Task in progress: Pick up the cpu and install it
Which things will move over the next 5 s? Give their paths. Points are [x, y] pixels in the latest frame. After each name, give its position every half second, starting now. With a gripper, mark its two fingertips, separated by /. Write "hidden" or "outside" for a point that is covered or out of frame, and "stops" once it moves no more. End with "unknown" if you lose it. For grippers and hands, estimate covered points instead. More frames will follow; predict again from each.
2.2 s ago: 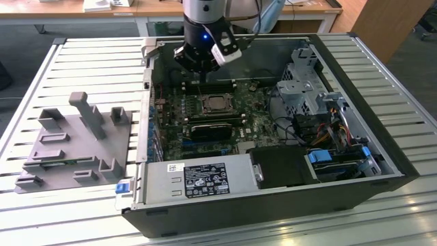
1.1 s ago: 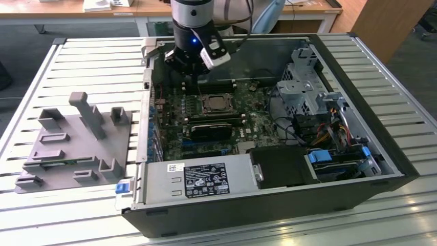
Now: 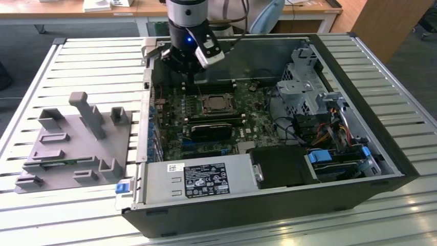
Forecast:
thin metal CPU socket locking lever: [200, 92] [200, 92] [200, 92] [200, 92] [202, 92] [206, 91] [210, 91] stops
gripper: [192, 88]/[191, 88] [191, 87]/[191, 87] [192, 86]/[191, 86] [193, 86]/[193, 86] [195, 86]/[195, 86] [199, 85]/[199, 86] [203, 85]/[203, 85] [206, 85]/[206, 85] [206, 83]/[206, 83] [207, 84]/[207, 84] [208, 86]/[208, 86]

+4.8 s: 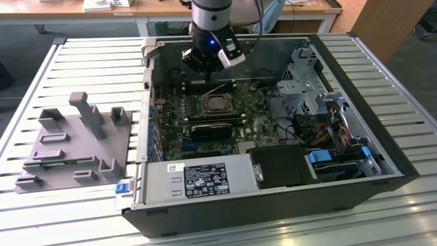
gripper: [208, 85]/[207, 85] [209, 86]/[209, 86] [210, 87]/[210, 87] [212, 88]/[212, 88] [213, 88]/[213, 88] [213, 89]/[213, 89] [214, 89]/[214, 89] [216, 90]/[215, 90] stops

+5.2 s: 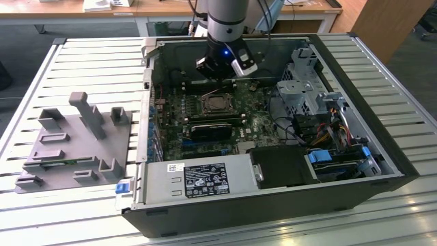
thin metal CPU socket retention lever: [226, 102] [225, 103] [223, 104] [221, 106] stops

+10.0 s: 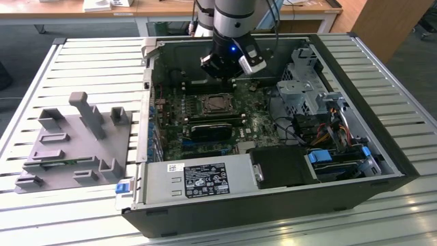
gripper: [223, 91]/[223, 91] [224, 93]/[223, 93] [225, 97]/[224, 97] [225, 100]/[225, 100] [225, 101]/[225, 101] [225, 103]/[225, 103] [226, 107]/[226, 107] [224, 109]/[224, 109] [221, 110]/[221, 110] stops

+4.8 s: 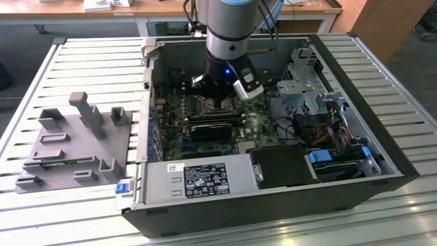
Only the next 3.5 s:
gripper: [218, 111]/[218, 111] [218, 112]/[217, 112] [217, 112]/[217, 112] [216, 113]/[215, 113] [213, 115]/[213, 115] stops

